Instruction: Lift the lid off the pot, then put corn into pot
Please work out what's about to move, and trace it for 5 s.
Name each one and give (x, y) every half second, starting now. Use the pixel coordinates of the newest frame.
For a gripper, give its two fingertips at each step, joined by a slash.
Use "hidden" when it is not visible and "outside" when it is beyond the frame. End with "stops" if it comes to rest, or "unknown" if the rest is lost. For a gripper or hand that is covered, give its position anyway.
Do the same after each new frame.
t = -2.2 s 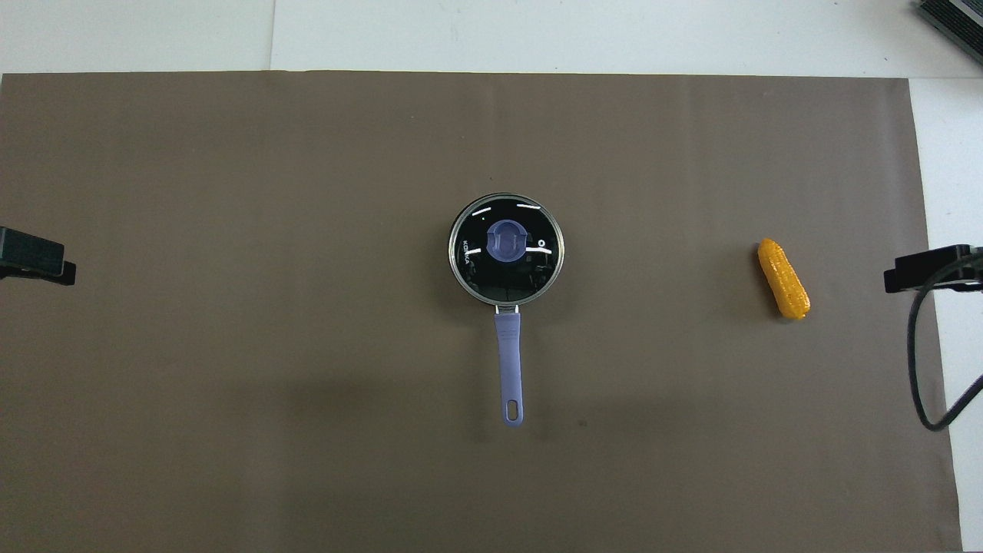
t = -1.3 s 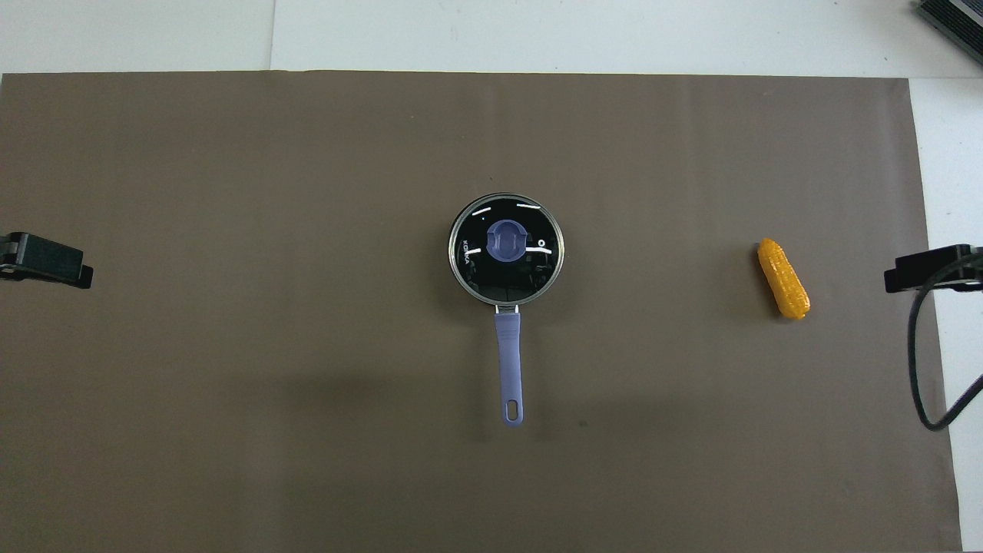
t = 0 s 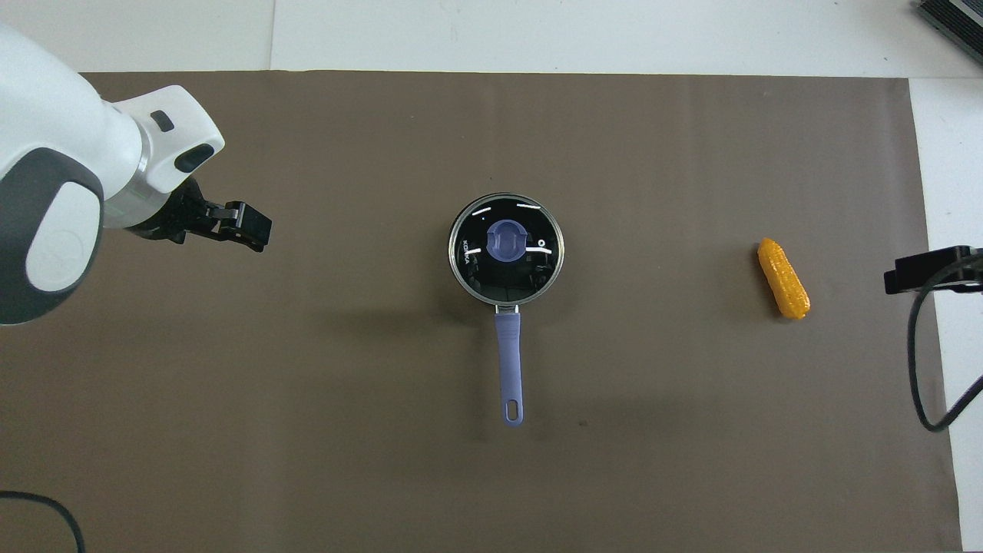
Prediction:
robot's left gripper: (272, 235)/(200, 229) (360, 234)/(291, 237) (446, 251)/(382, 260) (485, 244)/(421, 254) (517, 236)/(453, 243) (530, 237)/(471, 242) (528, 231)/(469, 234) (528, 237)/(479, 238) (526, 236)/(480, 237) stops
robot's right gripper: outside/(896, 282) outside/(914, 287) (908, 267)/(841, 278) (832, 252)/(780, 269) (815, 261)/(770, 283) (803, 266)/(765, 286) (791, 272)/(773, 281) stops

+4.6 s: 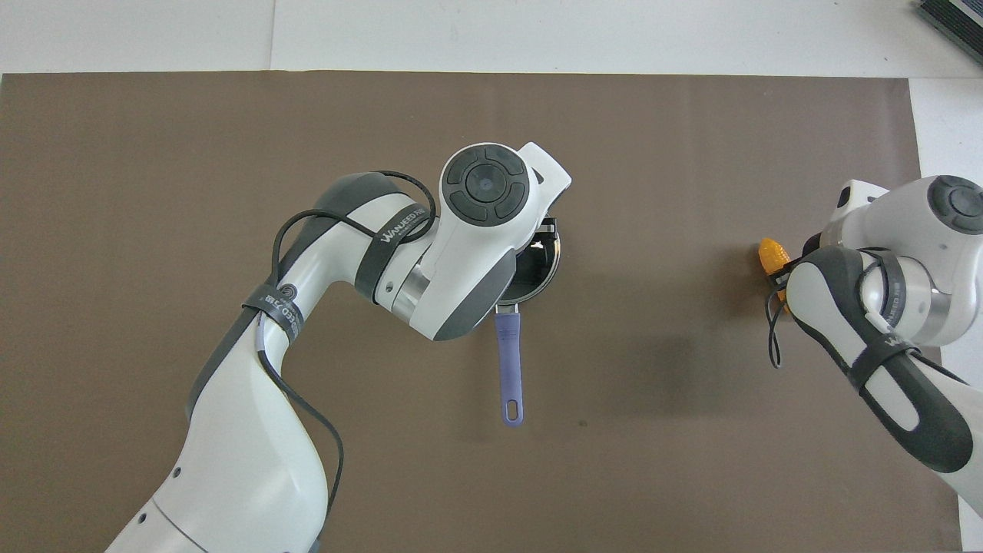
glass lid with blue knob: (502, 246) (502, 246) (502, 245) (451, 234) (368, 228) (283, 241) (209, 258) (195, 278) (188, 296) stops
yellow corn cob: (783, 278) (783, 278) (793, 265) (823, 259) (815, 256) hidden hidden hidden hidden hidden hidden
robot's left gripper: (526, 233)/(483, 234) (524, 233)/(486, 234) (519, 230)/(480, 231) (454, 208)/(410, 210) (348, 214)/(305, 210) (287, 230)/(246, 224) (218, 246)/(177, 242) (196, 265)/(160, 264) (193, 284)/(159, 284) stops
robot's right gripper: (790, 271)/(772, 280) (790, 271)/(772, 280) (814, 246)/(793, 252) (846, 252)/(820, 256) (788, 253)/(759, 254) (637, 233)/(610, 229) (560, 213)/(535, 208) (526, 229)/(503, 225) (516, 240)/(494, 237) (514, 241)/(492, 239) (511, 251)/(489, 249)

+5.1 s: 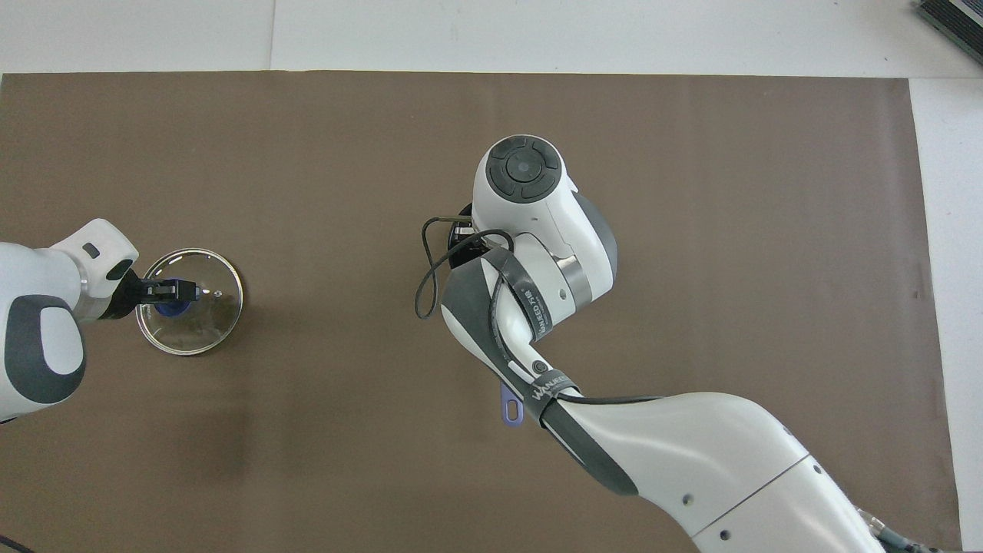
robot's left gripper: (195, 285)/(153, 288) (184, 266)/(130, 269) (168, 246)/(107, 247) (151, 247)/(82, 247) (131, 259)/(53, 260) (132, 269)/(48, 269) (103, 268)/(18, 270) (99, 278)/(13, 280) (87, 281)/outside stops
robot's right gripper: (512, 252)/(490, 250) (517, 253)/(485, 250) (527, 248)/(472, 243) (572, 229)/(505, 222) (693, 210)/(615, 210) (875, 239)/(786, 236) (930, 268)/(838, 264) (951, 258)/(859, 260) (960, 260)/(867, 267) (950, 268)/(860, 274) (951, 273)/(861, 279)

